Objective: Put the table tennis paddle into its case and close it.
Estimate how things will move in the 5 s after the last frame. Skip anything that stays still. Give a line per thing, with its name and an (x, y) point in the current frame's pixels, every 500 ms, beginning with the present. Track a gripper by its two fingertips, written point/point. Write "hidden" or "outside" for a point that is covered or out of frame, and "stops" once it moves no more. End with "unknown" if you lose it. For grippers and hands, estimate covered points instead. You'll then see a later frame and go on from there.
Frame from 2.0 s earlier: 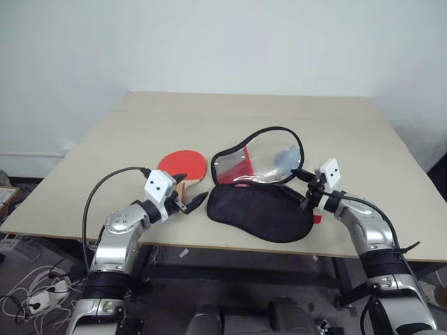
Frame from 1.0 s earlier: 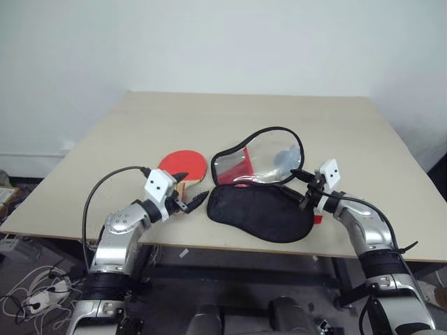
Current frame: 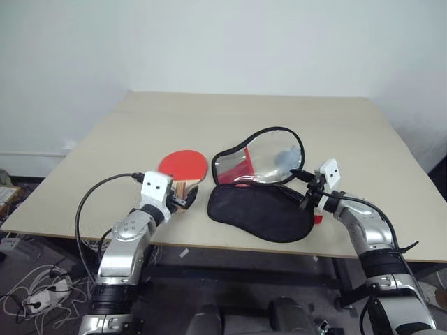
left gripper: (170, 181)/(198, 186) (158, 191)/(194, 191) (153, 198)/(187, 198) (158, 195)/(191, 195) (159, 192)/(192, 192) (170, 190)/(186, 190) (169, 189)/(185, 189) (161, 180)/(181, 181) (145, 164)/(173, 166) (147, 172)/(177, 174) (154, 181)/(183, 182)
right gripper: (279, 188)/(290, 170) (281, 188)/(291, 170) (272, 191)/(286, 173) (271, 191)/(284, 173) (270, 191)/(284, 173) (270, 192)/(284, 174) (270, 191)/(284, 174) (271, 191)/(285, 173) stops

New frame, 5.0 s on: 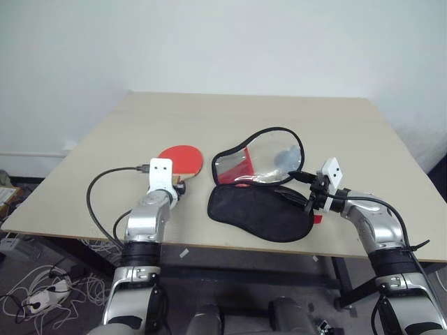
red table tennis paddle: (180, 169) (180, 169) (180, 169) (180, 165) (181, 161) (191, 147) (223, 134) (253, 165) (267, 177) (268, 190) (269, 203)
left gripper: (154, 181)/(183, 182) (158, 183)/(186, 183) (166, 182)/(181, 182) (167, 179)/(181, 179) (167, 175)/(182, 176) (175, 163)/(189, 166) (199, 153)/(210, 159) (223, 175)/(230, 185) (233, 178)/(237, 191) (232, 186)/(237, 198) (232, 193)/(237, 205)
right gripper: (274, 191)/(288, 173) (274, 191)/(288, 173) (274, 190)/(288, 172) (274, 189)/(288, 172) (275, 188)/(288, 171) (276, 188)/(290, 170) (291, 185)/(305, 166) (314, 181)/(329, 161) (325, 179)/(340, 159) (327, 183)/(343, 162) (329, 187)/(346, 166)

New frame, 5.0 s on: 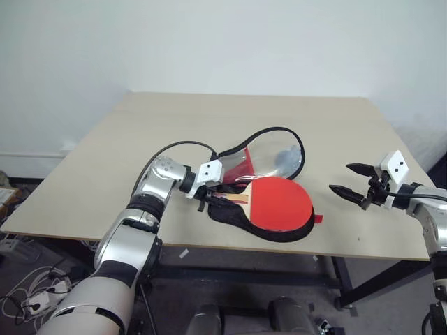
red table tennis paddle: (269, 203) (269, 209) (271, 209) (275, 209) (274, 211) (273, 211) (272, 211) (272, 211) (268, 211) stops
left gripper: (232, 193)/(237, 205) (233, 196)/(237, 208) (235, 195)/(239, 208) (240, 196)/(243, 209) (246, 190)/(246, 210) (236, 147)/(247, 162) (222, 139)/(238, 150) (223, 151)/(236, 162) (222, 156)/(235, 167) (224, 157)/(236, 168) (224, 141)/(236, 150)
right gripper: (329, 186)/(346, 165) (328, 196)/(343, 175) (327, 201)/(342, 179) (326, 202)/(342, 180) (326, 202)/(342, 181) (313, 199)/(327, 179) (295, 183)/(313, 171) (286, 172)/(306, 169) (288, 166)/(304, 163) (296, 164)/(303, 163) (298, 166)/(303, 164)

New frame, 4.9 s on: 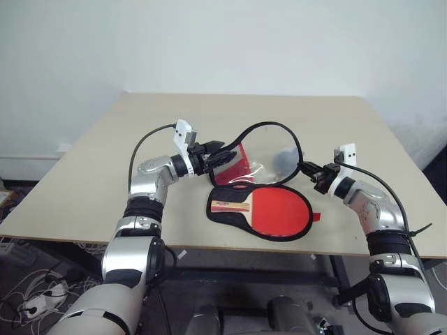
black paddle case with clear lid: (260, 182) (260, 187) (260, 204) (261, 210) stops
left gripper: (225, 143)/(237, 153) (216, 125)/(228, 135) (222, 127)/(232, 137) (227, 138)/(236, 150) (233, 150)/(242, 164) (236, 167)/(241, 177) (230, 182)/(233, 186) (233, 187)/(235, 191) (255, 191)/(257, 195) (269, 195)/(272, 200) (268, 198)/(271, 202)
right gripper: (298, 164)/(302, 163) (301, 178)/(305, 175) (304, 192)/(308, 188) (313, 201)/(317, 194) (326, 203)/(333, 193) (314, 184)/(324, 173) (304, 182)/(316, 172) (300, 181)/(312, 173) (298, 181)/(310, 174) (300, 182)/(312, 174) (301, 182)/(314, 174)

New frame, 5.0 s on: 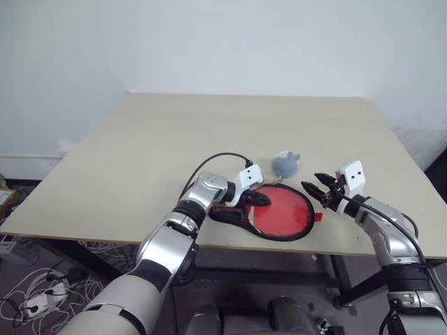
blue-grey plush zipper charm: (286, 165) (286, 165) (286, 165) (286, 165) (285, 165) (285, 165) (284, 165) (289, 165) (295, 167) (310, 170) (323, 173)
right gripper: (301, 182)/(314, 174) (296, 171)/(310, 163) (290, 168)/(303, 161) (283, 165)/(299, 155) (278, 163)/(295, 153) (279, 164)/(294, 154) (280, 166)/(292, 155) (287, 168)/(297, 157) (295, 170)/(305, 161) (309, 172)/(318, 164) (323, 177)/(332, 168)

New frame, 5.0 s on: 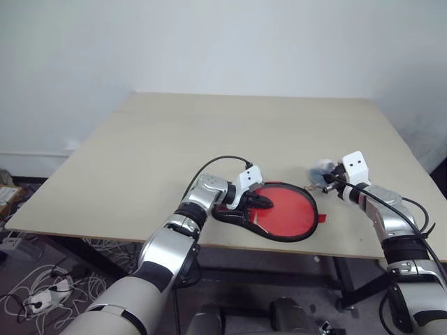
blue-grey plush zipper charm: (323, 173) (331, 183) (336, 192) (338, 201) (340, 211) (338, 220) (332, 229) (318, 237) (304, 245) (286, 243) (267, 232)
right gripper: (323, 177)/(332, 168) (331, 186)/(340, 178) (337, 196)/(346, 187) (340, 206)/(348, 197) (342, 217)/(349, 207) (340, 227)/(346, 216) (335, 237)/(340, 225) (322, 245)/(327, 233) (309, 252)/(314, 240) (291, 251)/(296, 238) (270, 238)/(277, 225)

